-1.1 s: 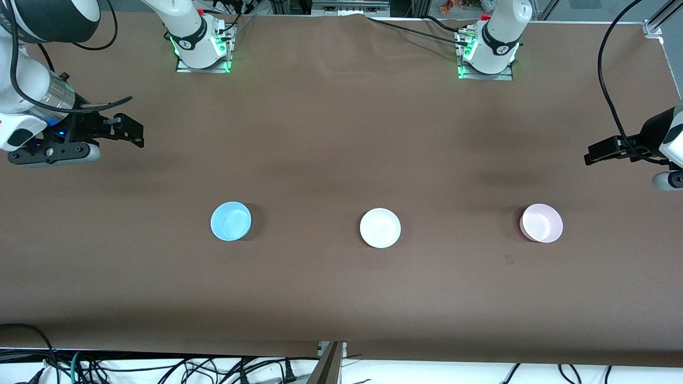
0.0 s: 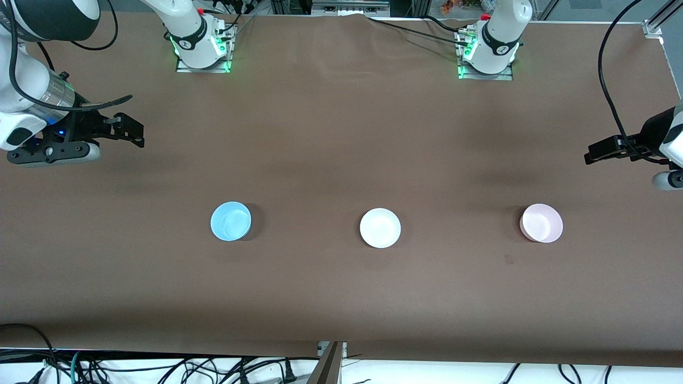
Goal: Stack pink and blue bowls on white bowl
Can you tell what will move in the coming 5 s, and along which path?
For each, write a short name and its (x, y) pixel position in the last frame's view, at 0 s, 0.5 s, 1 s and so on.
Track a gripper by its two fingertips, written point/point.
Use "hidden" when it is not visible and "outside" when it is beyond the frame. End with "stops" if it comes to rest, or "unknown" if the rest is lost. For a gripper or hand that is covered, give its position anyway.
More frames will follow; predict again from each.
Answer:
pink bowl: (541, 223) (541, 223) (541, 223) (541, 223) (541, 223) (541, 224) (540, 226) (516, 230) (432, 227) (390, 225) (383, 226)
robot's left gripper: (587, 159)/(629, 156) (595, 163)/(635, 158) (605, 192)/(640, 187) (570, 230)/(597, 226) (550, 231)/(574, 230) (551, 226)/(568, 226) (555, 226)/(556, 226) (531, 232)/(531, 232) (447, 227)/(448, 227) (403, 224)/(404, 224) (399, 224)/(400, 224)
robot's right gripper: (99, 149)/(141, 145) (100, 148)/(141, 144) (101, 154)/(142, 150) (105, 156)/(145, 152) (107, 158)/(147, 153) (109, 161)/(149, 157) (109, 162)/(149, 158) (117, 172)/(156, 168) (141, 194)/(176, 190) (183, 227)/(212, 224) (202, 232)/(222, 229)

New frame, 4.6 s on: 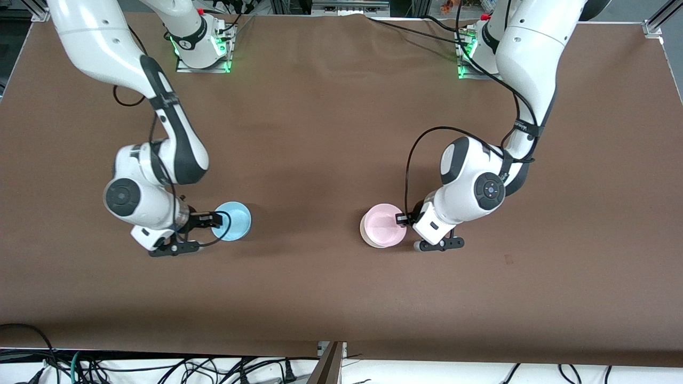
blue bowl: (231, 221) (233, 221) (236, 222) (248, 224) (272, 224) (329, 218) (370, 220) (380, 224) stops
robot's left gripper: (401, 223)/(402, 223) (399, 224)/(400, 224) (399, 224)/(400, 224) (392, 226)/(399, 226) (396, 230)/(421, 227) (503, 225)/(533, 217) (579, 172)/(616, 168) (589, 165)/(629, 163) (595, 163)/(636, 160) stops
robot's right gripper: (188, 229)/(217, 226) (204, 231)/(221, 229) (218, 226)/(221, 225) (229, 227)/(229, 227) (255, 224)/(255, 224) (316, 211)/(316, 211) (358, 214)/(359, 214) (364, 218)/(365, 218) stops

